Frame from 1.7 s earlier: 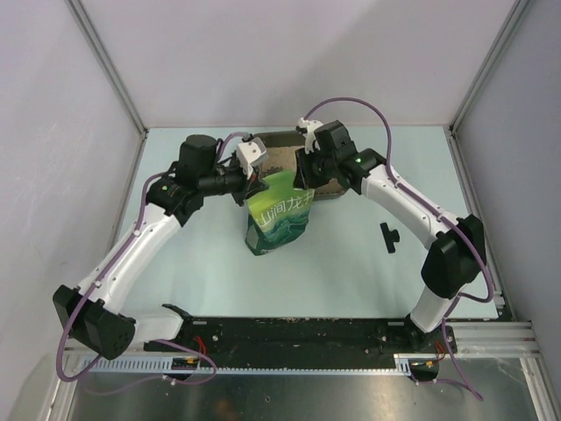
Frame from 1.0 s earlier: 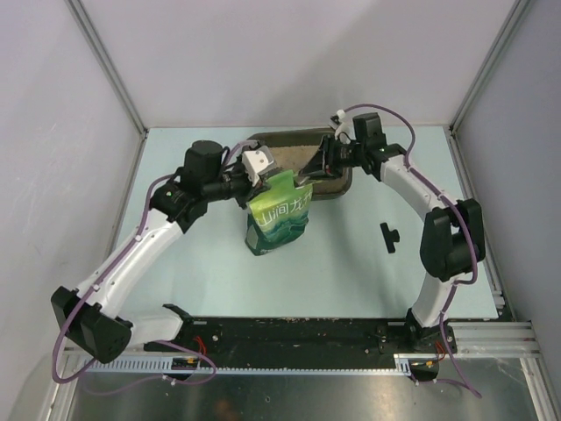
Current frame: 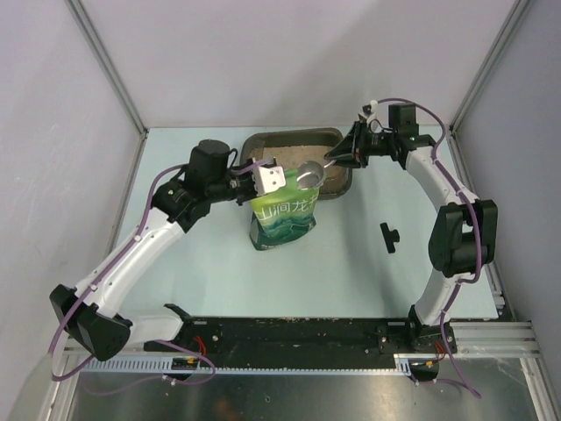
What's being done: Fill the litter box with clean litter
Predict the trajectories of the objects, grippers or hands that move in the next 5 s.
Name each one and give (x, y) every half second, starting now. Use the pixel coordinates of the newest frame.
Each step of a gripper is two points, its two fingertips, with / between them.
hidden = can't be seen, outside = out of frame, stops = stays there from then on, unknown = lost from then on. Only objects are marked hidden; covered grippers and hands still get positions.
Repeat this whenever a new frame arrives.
clear plastic scoop: (310, 175) (313, 170) (318, 167) (322, 165) (325, 161) (325, 156) (326, 144) (325, 137) (308, 145) (303, 144) (311, 136)
robot's left gripper: (268, 180)/(268, 180) (271, 177)/(271, 177) (271, 178)/(271, 178) (270, 177)/(270, 177) (269, 176)/(269, 176) (267, 175)/(267, 175) (260, 173)/(260, 173) (246, 181)/(246, 181) (237, 190)/(237, 190) (249, 190)/(249, 190) (258, 186)/(258, 186)
robot's right gripper: (326, 157)/(328, 161) (327, 151)/(330, 153) (339, 146)/(342, 149) (347, 142)/(349, 146) (347, 144)/(349, 147) (352, 138)/(353, 142) (350, 130)/(350, 135) (349, 121)/(349, 125) (332, 123)/(334, 125) (327, 124)/(331, 124) (325, 112)/(330, 108)

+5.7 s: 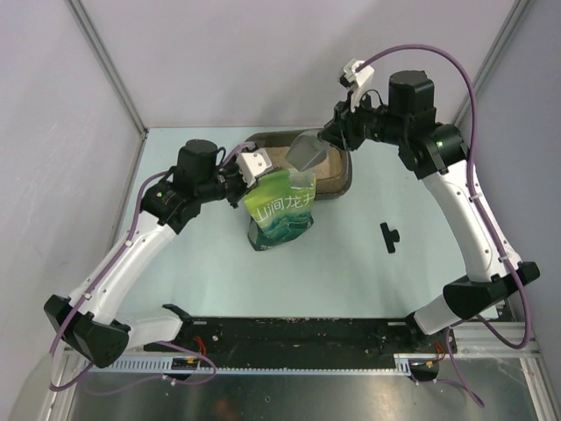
clear plastic scoop: (309, 149) (310, 168) (307, 177) (306, 182) hidden hidden (304, 188) (308, 182) (313, 179) (316, 178) (319, 174)
robot's left gripper: (260, 183)/(260, 183) (259, 183)/(259, 183) (263, 186)/(263, 186) (267, 187)/(267, 187) (271, 189)/(271, 189) (278, 191)/(278, 191) (279, 188)/(279, 188) (275, 183)/(275, 183) stops
robot's right gripper: (320, 132)/(325, 128) (321, 150)/(325, 145) (307, 159)/(312, 156) (306, 171)/(311, 169) (301, 187)/(306, 184) (297, 192)/(302, 190) (298, 187)/(302, 187) (316, 168)/(318, 171) (331, 162)/(333, 165) (333, 162)/(334, 166) (336, 152)/(338, 155)

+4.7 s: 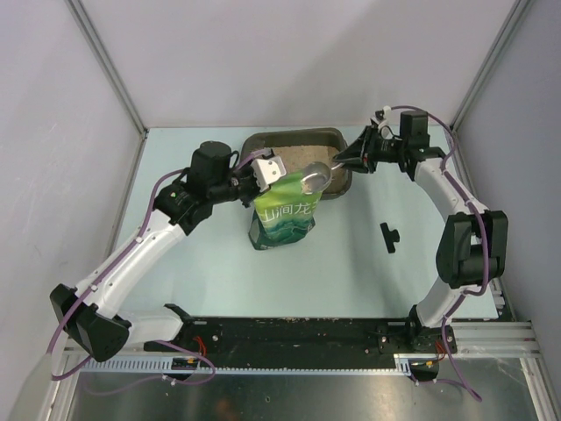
clear plastic scoop: (316, 177) (322, 171) (326, 166) (326, 164) (327, 153) (339, 140) (345, 137) (331, 147) (304, 144) (309, 133) (325, 116)
robot's left gripper: (273, 182)/(273, 182) (271, 180)/(271, 180) (269, 179)/(269, 179) (267, 178)/(267, 178) (266, 178)/(266, 178) (262, 179)/(262, 179) (261, 180)/(261, 180) (265, 182)/(265, 182) (265, 185)/(265, 185) stops
robot's right gripper: (334, 159)/(336, 163) (341, 149)/(343, 153) (350, 148)/(351, 152) (352, 145)/(353, 150) (354, 138)/(354, 143) (363, 126)/(363, 131) (369, 122)/(371, 125) (348, 129)/(352, 131) (318, 126)/(322, 126) (311, 116)/(316, 115) (335, 101)/(340, 98)

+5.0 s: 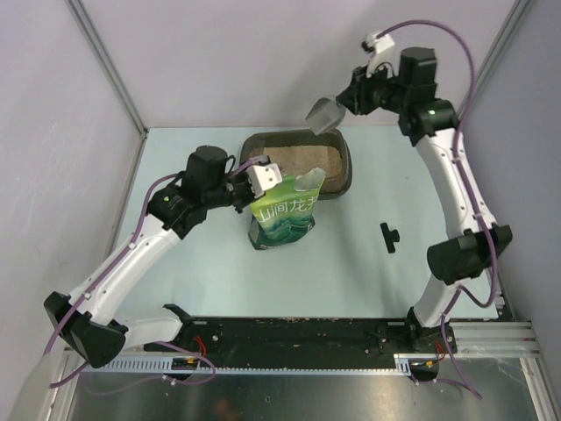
clear plastic scoop: (326, 114) (323, 139) (324, 156) (322, 165) (315, 172) (311, 174) (310, 178) (310, 184) hidden hidden (308, 184)
robot's left gripper: (266, 189)/(266, 189) (266, 187)/(266, 187) (263, 183)/(263, 183) (263, 182)/(263, 182) (264, 183)/(264, 183) (274, 174)/(282, 194) (282, 184)/(282, 184) stops
robot's right gripper: (338, 98)/(343, 95) (337, 125)/(340, 121) (338, 136)/(341, 132) (330, 147)/(332, 141) (321, 159)/(322, 152) (310, 161)/(311, 155) (310, 161)/(314, 156) (315, 163)/(320, 161) (308, 189)/(314, 188) (300, 191)/(305, 191) (312, 173)/(315, 176)

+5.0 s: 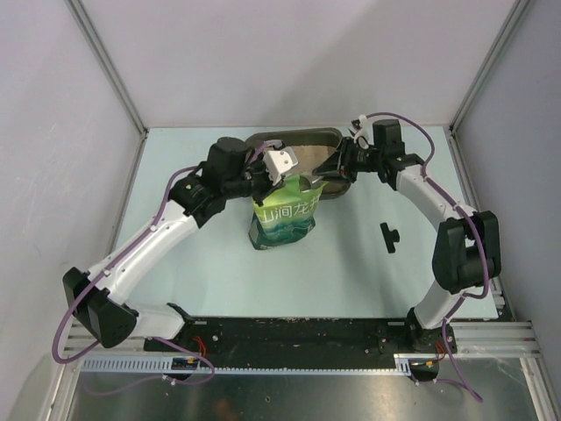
clear plastic scoop: (308, 184) (312, 181) (319, 178) (321, 171) (324, 168) (329, 167) (335, 164) (336, 164) (336, 145) (341, 131) (328, 143)
robot's left gripper: (285, 184)/(285, 184) (281, 183)/(281, 183) (284, 182)/(284, 182) (284, 179)/(284, 179) (284, 179)/(284, 179) (284, 178)/(284, 178) (284, 178)/(284, 178) (283, 178)/(283, 178) (281, 176)/(281, 176) stops
robot's right gripper: (314, 172)/(317, 175) (331, 162)/(333, 166) (340, 163)/(341, 167) (339, 151)/(342, 154) (348, 149)/(351, 152) (354, 147)/(357, 150) (365, 144)/(367, 147) (365, 145)/(366, 149) (364, 130)/(364, 134) (366, 118)/(366, 121) (349, 126)/(353, 127)

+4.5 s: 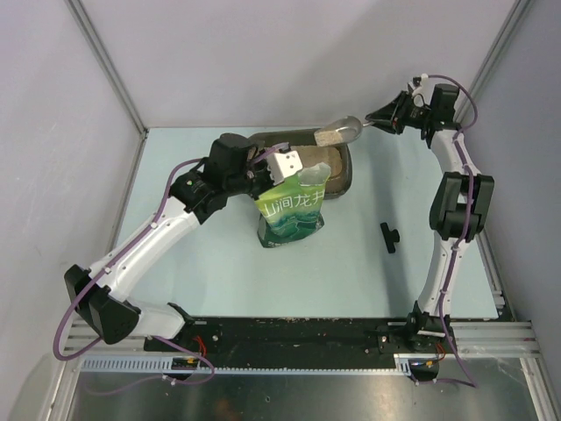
clear plastic scoop: (342, 131) (327, 144) (323, 145) (338, 114) (333, 147) (322, 171) (314, 180) (313, 186) hidden hidden hidden
robot's left gripper: (278, 175)/(278, 175) (278, 176)/(278, 176) (277, 182)/(277, 182) (282, 183)/(282, 183) (281, 179)/(281, 179) (281, 179)/(281, 179) (280, 181)/(280, 181) (281, 184)/(281, 184) (285, 186)/(285, 186) stops
robot's right gripper: (366, 118)/(367, 121) (347, 126)/(351, 127) (329, 128)/(333, 126) (346, 101)/(351, 97) (347, 134)/(351, 128) (330, 156)/(333, 151) (312, 164)/(317, 161) (311, 176)/(317, 173) (308, 189)/(313, 187) (301, 191)/(307, 190) (295, 186)/(298, 187)

